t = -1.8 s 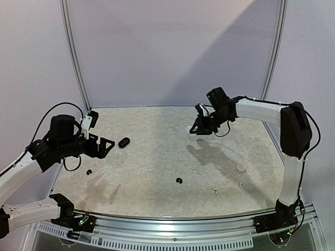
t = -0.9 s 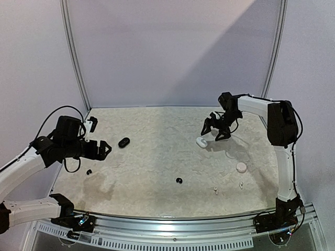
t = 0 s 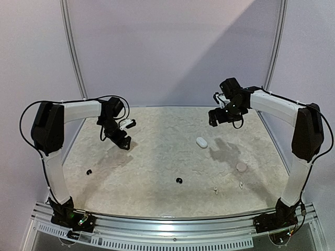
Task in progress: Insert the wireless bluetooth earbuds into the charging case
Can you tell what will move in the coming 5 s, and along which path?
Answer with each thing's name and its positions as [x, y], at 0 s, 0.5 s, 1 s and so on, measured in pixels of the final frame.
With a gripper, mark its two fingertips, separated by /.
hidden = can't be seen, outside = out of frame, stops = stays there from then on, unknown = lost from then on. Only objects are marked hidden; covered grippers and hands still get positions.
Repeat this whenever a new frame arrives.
black charging case: [124, 143] [124, 143] [125, 143] [126, 137] [132, 129] [133, 128] [134, 127] [138, 121] [139, 102] [137, 98] [137, 99]
robot's left gripper: [117, 141]/[128, 149] [118, 141]/[125, 147] [120, 142]/[124, 146] [122, 138]/[125, 143] [129, 126]/[129, 135] [131, 123]/[132, 132] [131, 123]/[131, 132] [124, 114]/[126, 135] [128, 107]/[128, 116] [132, 101]/[132, 106] [133, 101]/[133, 103]
robot's right gripper: [210, 123]/[228, 119] [206, 127]/[223, 122] [202, 129]/[219, 123] [192, 121]/[208, 119] [144, 109]/[154, 112] [138, 126]/[145, 129] [137, 128]/[140, 129] [145, 125]/[148, 124] [146, 103]/[147, 101] [142, 104]/[143, 102] [142, 105]/[144, 101]

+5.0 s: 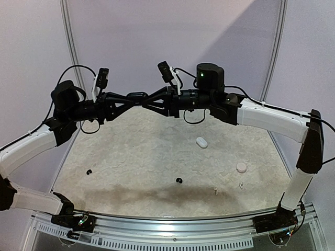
black charging case: [137, 99] [139, 109] [139, 112] [138, 113] [137, 112] [138, 114] [137, 120] [137, 119] [137, 122] [137, 128] [138, 128]
robot's left gripper: [133, 101]/[133, 103] [135, 110]/[135, 113] [135, 112]/[135, 116] [135, 114]/[134, 119] [135, 114]/[134, 119] [135, 116]/[135, 119] [134, 121]/[134, 125] [134, 120]/[134, 124] [133, 123]/[133, 128] [133, 130]/[132, 135] [134, 130]/[134, 134]
robot's right gripper: [143, 105]/[144, 102] [142, 108]/[145, 103] [141, 116]/[142, 113] [140, 117]/[141, 114] [140, 116]/[141, 113] [140, 119]/[141, 113] [139, 113]/[143, 106] [138, 121]/[142, 108] [138, 125]/[144, 113] stops

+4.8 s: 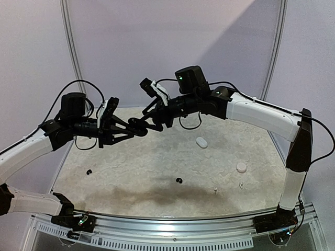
black earbud: [179, 180] [179, 180] [179, 180] [179, 180] [179, 180] [178, 181] [177, 182] [176, 179] [171, 140] [149, 119] [137, 125]
robot's left gripper: [133, 130]/[133, 134] [135, 131]/[135, 135] [133, 134]/[134, 137] [133, 134]/[134, 137] [133, 134]/[134, 138] [133, 135]/[133, 139] [133, 136]/[133, 140] [133, 136]/[133, 140] [131, 125]/[131, 130] [132, 127]/[131, 132] [132, 128]/[131, 133]
robot's right gripper: [139, 124]/[144, 113] [141, 109]/[146, 102] [174, 134]/[180, 132] [183, 176]/[187, 172] [180, 178]/[183, 175] [179, 179]/[180, 178] [177, 181]/[178, 180] [176, 183]/[176, 182] [171, 141]/[171, 141] [150, 105]/[150, 105] [140, 127]/[140, 126]

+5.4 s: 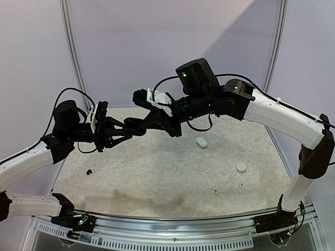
black charging case: [135, 127] [135, 127] [133, 122] [127, 115] [108, 106] [109, 102] [110, 100] [111, 100] [113, 103] [124, 102] [138, 101]
robot's left gripper: [132, 129]/[131, 135] [132, 130]/[131, 135] [132, 129]/[131, 134] [124, 116]/[124, 120] [106, 111]/[107, 113] [107, 106]/[107, 108] [109, 106]/[109, 108] [110, 106]/[110, 109] [111, 107]/[110, 109] [97, 113]/[107, 127] [77, 153]/[84, 159]
robot's right gripper: [142, 126]/[142, 125] [141, 127]/[141, 126] [141, 131]/[141, 122] [153, 90]/[158, 79] [130, 111]/[137, 104] [115, 110]/[119, 105] [115, 109]/[117, 105] [115, 108]/[117, 104] [115, 108]/[116, 105] [131, 109]/[133, 107] [139, 109]/[142, 106]

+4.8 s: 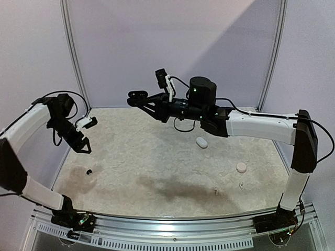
black charging case: [138, 99] [140, 105] [140, 105] [140, 105] [140, 108] [141, 122] [138, 133] [135, 135] stops
black earbud: [89, 172] [89, 172] [90, 173] [91, 173] [92, 168] [98, 138] [121, 118] [130, 124] [131, 130] [129, 136] [130, 137]
robot's left gripper: [82, 144]/[90, 152] [80, 166]/[84, 169] [84, 168]/[88, 170] [86, 169]/[90, 172] [90, 173]/[90, 174] [95, 136]/[95, 137] [120, 117]/[120, 117] [129, 124]/[129, 125] [126, 133]/[126, 133] [126, 135]/[126, 136] [126, 136]/[126, 137]
robot's right gripper: [138, 105]/[141, 102] [140, 110]/[143, 108] [141, 109]/[143, 107] [141, 110]/[143, 108] [141, 111]/[143, 109] [146, 127]/[146, 124] [143, 139]/[143, 135] [139, 141]/[138, 136] stops

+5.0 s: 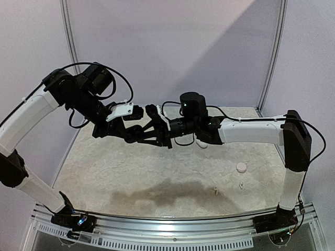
black charging case: [134, 134] [133, 133] [133, 131] [133, 128] [132, 125] [128, 127] [124, 128] [123, 132] [152, 132] [155, 153] [157, 156]
robot's left gripper: [126, 136]/[126, 137] [127, 135]/[126, 141] [124, 132]/[123, 140] [119, 112]/[118, 127] [92, 116]/[96, 128] [108, 117]/[110, 118] [117, 123]/[119, 125] [117, 124]/[119, 129] [88, 115]/[101, 121] [85, 120]/[98, 123] [84, 119]/[97, 122]
robot's right gripper: [138, 140]/[137, 135] [137, 140]/[137, 135] [137, 138]/[137, 133] [138, 136]/[138, 131] [136, 131]/[136, 127] [131, 138]/[130, 133] [129, 134]/[128, 129] [127, 135]/[127, 130] [152, 135]/[155, 135] [154, 154]/[158, 157] [155, 151]/[166, 157]

